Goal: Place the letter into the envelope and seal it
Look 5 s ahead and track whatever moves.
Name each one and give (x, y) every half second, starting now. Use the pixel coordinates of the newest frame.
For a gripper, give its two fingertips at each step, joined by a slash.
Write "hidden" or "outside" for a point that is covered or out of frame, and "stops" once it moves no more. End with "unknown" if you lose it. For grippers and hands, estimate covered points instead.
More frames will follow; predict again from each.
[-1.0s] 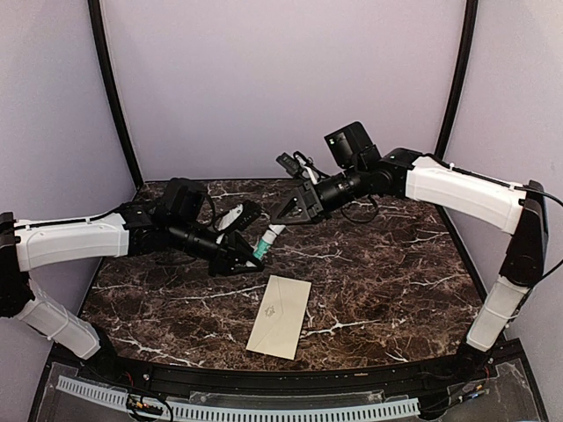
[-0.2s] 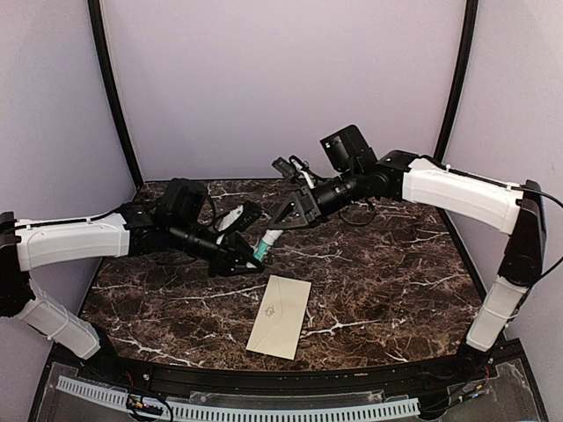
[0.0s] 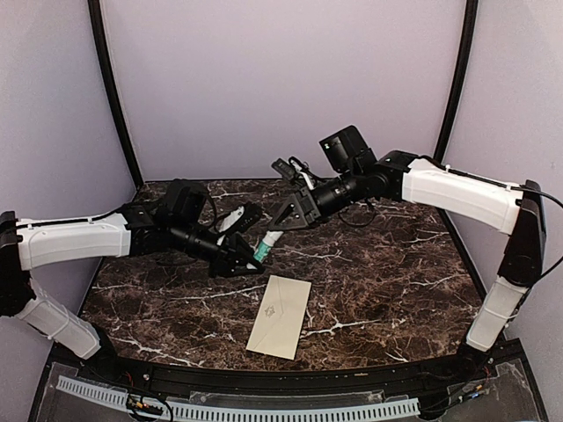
green and white glue stick: (267, 247) (267, 254) (266, 258) (264, 258) (258, 271) (257, 237) (263, 236) (269, 238) (331, 225) (373, 229) hidden
robot's left gripper: (262, 264)/(263, 270) (262, 270)/(263, 276) (262, 272)/(262, 277) (261, 273)/(262, 278) (255, 285)/(256, 289) (260, 254)/(261, 259) (263, 250)/(263, 255) (262, 245)/(263, 254) (201, 194)/(215, 203) (135, 197)/(158, 197) (134, 198)/(157, 198)
robot's right gripper: (269, 229)/(272, 229) (267, 237)/(271, 236) (268, 241)/(272, 241) (264, 244)/(268, 244) (257, 256)/(262, 256) (261, 234)/(276, 234) (248, 230)/(259, 230) (252, 228)/(258, 227) (330, 215)/(338, 214) (377, 220)/(384, 220) (381, 227)/(388, 227)

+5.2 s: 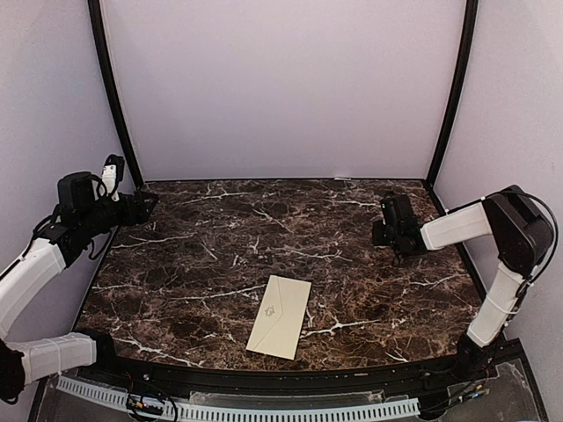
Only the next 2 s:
robot's left gripper: (134, 198)/(157, 197) (134, 198)/(157, 197) (130, 204)/(152, 197) (106, 224)/(127, 210) (99, 237)/(124, 227)
robot's right gripper: (381, 228)/(388, 228) (374, 228)/(393, 228) (376, 212)/(404, 212) (424, 199)/(453, 207) (436, 226)/(465, 232)

